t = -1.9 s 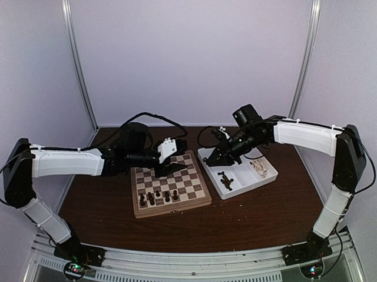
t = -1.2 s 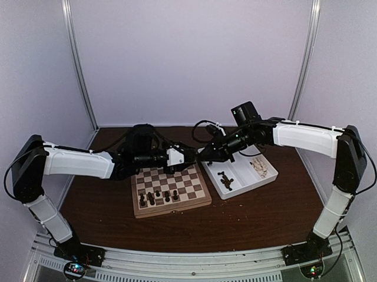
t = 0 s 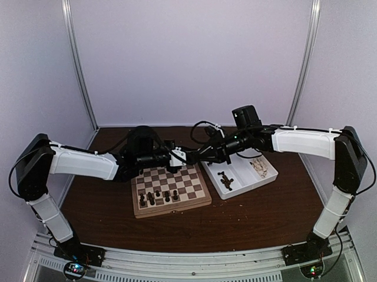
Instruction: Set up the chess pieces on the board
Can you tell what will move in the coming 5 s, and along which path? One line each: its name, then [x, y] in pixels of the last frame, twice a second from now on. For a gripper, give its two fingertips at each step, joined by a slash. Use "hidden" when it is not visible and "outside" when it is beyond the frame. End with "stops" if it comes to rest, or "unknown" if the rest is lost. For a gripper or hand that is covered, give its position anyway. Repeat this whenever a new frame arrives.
robot's right gripper: [195, 157]/[196, 159] [196, 150]/[200, 157] [209, 152]/[215, 154] [209, 143]/[215, 144] [197, 142]/[203, 141] [196, 146]/[200, 145] [195, 144]/[197, 143] [196, 143]/[197, 143] [197, 143]/[198, 143] [197, 147]/[198, 147] [195, 148]/[199, 148]

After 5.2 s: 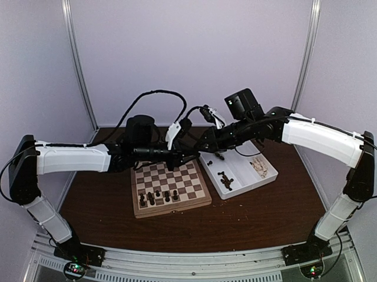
dark chess pawn: hidden hidden [200, 153] [197, 160] [191, 173] [188, 183] [190, 187] stops
robot's left gripper: [198, 153]/[199, 155] [197, 152]/[198, 155] [192, 150]/[198, 160] [162, 148]/[172, 163] [132, 156]/[149, 163] [115, 158]/[136, 161] [117, 161]/[138, 165] [118, 161]/[138, 166] [120, 161]/[140, 166] [140, 165]/[157, 169] [171, 168]/[187, 174]
robot's right gripper: [195, 148]/[198, 148] [194, 148]/[196, 148] [196, 147]/[198, 148] [202, 156]/[203, 156] [190, 170]/[191, 170] [185, 182]/[186, 181] [190, 185]/[191, 184] [189, 187]/[192, 185] [186, 181]/[190, 178] [214, 155]/[219, 154] [233, 160]/[241, 159]

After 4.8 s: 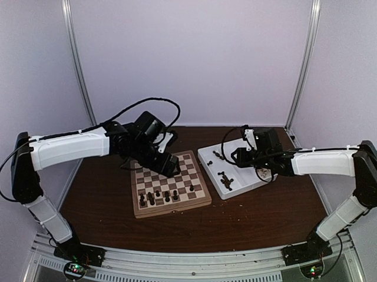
dark chess pawn: [191, 188] [191, 188] [191, 188] [191, 188] [191, 187] [190, 183] [176, 178] [169, 184] [165, 189] stops
robot's left gripper: [163, 166]/[179, 172] [179, 173]/[192, 179] [184, 180]/[196, 185] [187, 182]/[195, 186] [189, 186]/[192, 187] [188, 181]/[190, 182] [173, 176]/[175, 176] [165, 185]/[167, 186] [164, 187]/[165, 188] stops
robot's right gripper: [231, 155]/[237, 155] [230, 158]/[245, 157] stops

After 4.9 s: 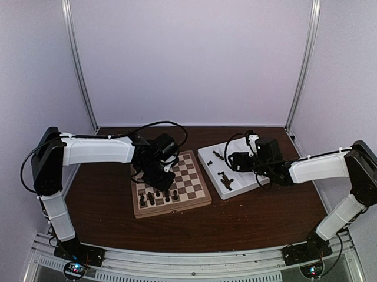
robot's left gripper: [165, 188]/[167, 189] [165, 189]/[167, 190] [165, 189]/[168, 190] [164, 189]/[168, 191] [165, 189]/[168, 191] [165, 186]/[168, 187] [163, 173]/[167, 175] [155, 158]/[161, 160] [153, 157]/[159, 160] [150, 160]/[156, 163] [150, 159]/[156, 162]
robot's right gripper: [229, 157]/[247, 157] [229, 157]/[247, 157] [229, 157]/[247, 157] [229, 157]/[247, 157] [229, 158]/[247, 157] [228, 159]/[246, 158] [227, 157]/[244, 157] [222, 156]/[232, 155] [217, 150]/[223, 149] [216, 155]/[221, 153] [217, 154]/[222, 152]

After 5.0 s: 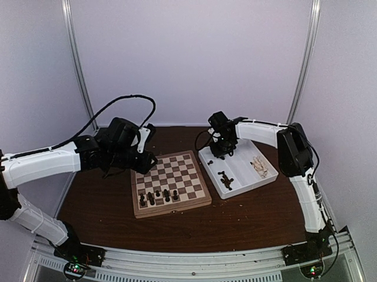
dark chess pawn: [221, 157] [220, 158] [226, 157] [212, 160] [205, 159] [201, 158] [201, 158] [200, 156] [199, 153] [197, 151] [194, 153]
robot's left gripper: [150, 159]/[156, 162] [151, 161]/[157, 163] [154, 163]/[161, 165] [175, 158]/[183, 159] [189, 156]/[198, 154] [194, 154]/[202, 151] [198, 155]/[202, 153] [199, 154]/[200, 154] [198, 153]/[199, 153] [197, 150]/[198, 150] [190, 146]/[192, 146]
robot's right gripper: [217, 154]/[222, 152] [218, 156]/[220, 155] [222, 155]/[224, 155] [215, 160]/[217, 159] [204, 162]/[205, 161] [201, 162]/[202, 161] [200, 162]/[201, 161] [200, 162]/[202, 160] [200, 166]/[203, 163] stops

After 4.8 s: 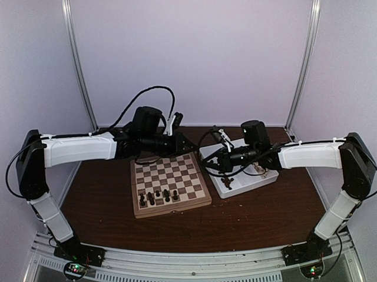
dark chess pawn: [197, 150] [189, 159] [180, 172] [177, 183] [176, 185] [176, 187] [176, 188] [176, 188] stops
robot's left gripper: [194, 148]/[196, 148] [182, 153]/[184, 153] [180, 169]/[182, 169] [177, 180]/[179, 181] [176, 182]/[177, 183] [175, 185]/[176, 186] [174, 187]/[176, 188] [175, 187]/[176, 188] [176, 184]/[178, 185] [174, 184]/[178, 186] [177, 172]/[183, 174]
robot's right gripper: [201, 164]/[202, 163] [204, 166]/[205, 166] [212, 162]/[213, 161] stops

